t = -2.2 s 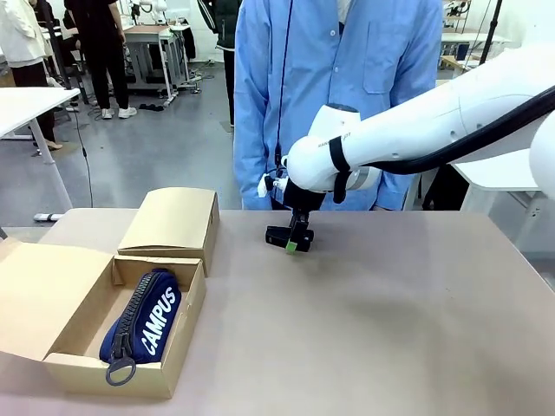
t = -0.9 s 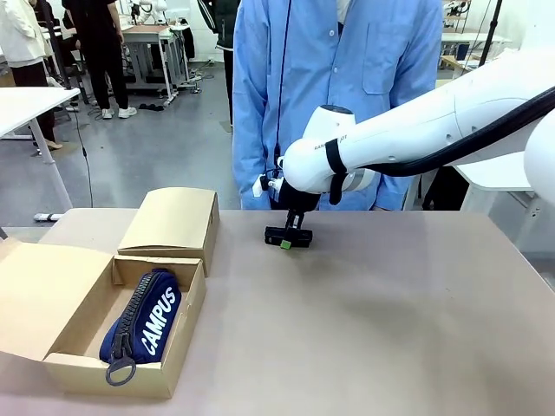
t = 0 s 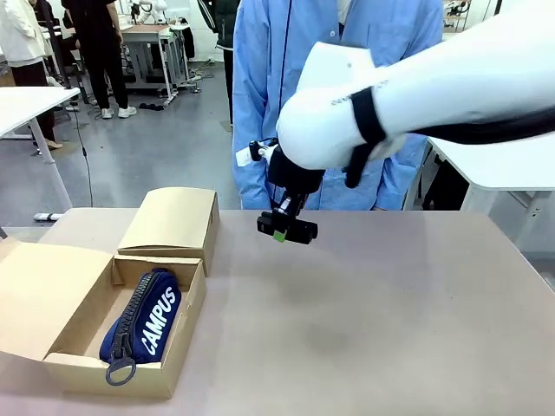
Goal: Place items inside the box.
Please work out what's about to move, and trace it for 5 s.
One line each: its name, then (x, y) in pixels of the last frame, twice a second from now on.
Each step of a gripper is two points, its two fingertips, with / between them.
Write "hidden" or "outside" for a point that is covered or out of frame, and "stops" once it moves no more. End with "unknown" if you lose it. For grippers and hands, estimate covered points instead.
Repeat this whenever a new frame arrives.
black stapler: (287, 228) (290, 233) (252, 252) (251, 256) (249, 259) (223, 263) (184, 268) (178, 271) (180, 272) (160, 281) (149, 288)
robot's right gripper: (287, 230)/(279, 239) (295, 236)/(286, 246) (262, 246)/(250, 257) (258, 248)/(246, 259) (255, 252)/(241, 263) (241, 260)/(224, 270) (191, 265)/(168, 274) (191, 265)/(168, 274) (181, 272)/(156, 278) (179, 269)/(154, 272) (161, 287)/(136, 286)

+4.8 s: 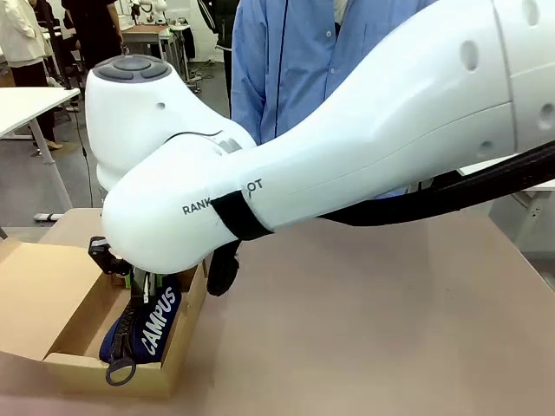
black stapler: (145, 287) (155, 290) (153, 293) (157, 304) (164, 316) (170, 329) stops
robot's right gripper: (158, 282)/(133, 282) (168, 287)/(144, 286) (174, 288)/(136, 286) (177, 288)/(130, 285) (179, 288)/(125, 284) (202, 271)/(145, 269) (241, 269)/(189, 257) (243, 262)/(193, 247) (325, 236)/(288, 205) (473, 229)/(478, 174) (517, 237)/(533, 185)

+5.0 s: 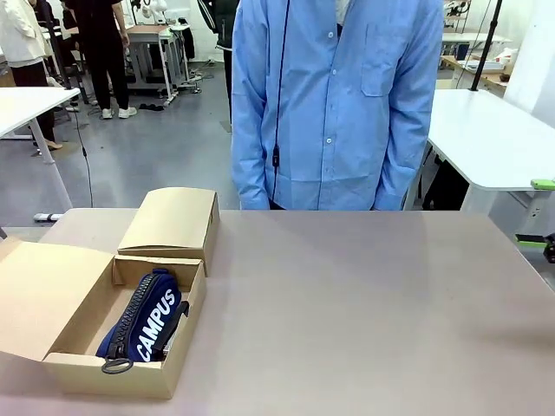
cardboard box with hinged lid: (102, 318) (102, 318) (102, 318) (102, 318) (102, 318) (102, 318) (102, 318) (102, 318) (102, 318) (102, 316) (101, 304)
robot's left gripper: outside outside outside outside outside outside outside outside outside outside/(20, 274) outside/(17, 241)

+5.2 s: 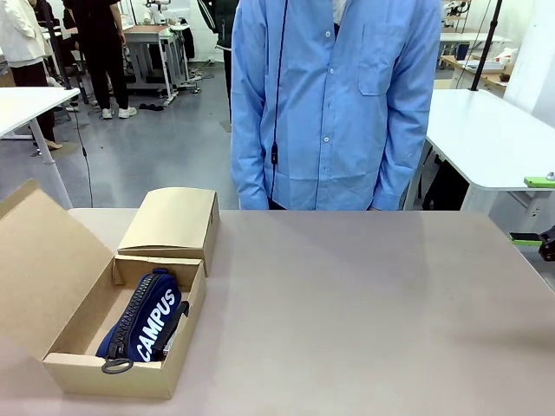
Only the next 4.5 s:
cardboard box with hinged lid: (101, 299) (112, 304) (127, 322) stops
robot's left gripper: outside/(25, 232) (58, 294)/(89, 247) (148, 283)/(160, 244) (166, 308)/(182, 272) (159, 273)/(170, 244) (152, 251)/(161, 227) (152, 251)/(161, 227) (133, 243)/(146, 231) (33, 181)/(68, 199) (61, 203)/(94, 215)

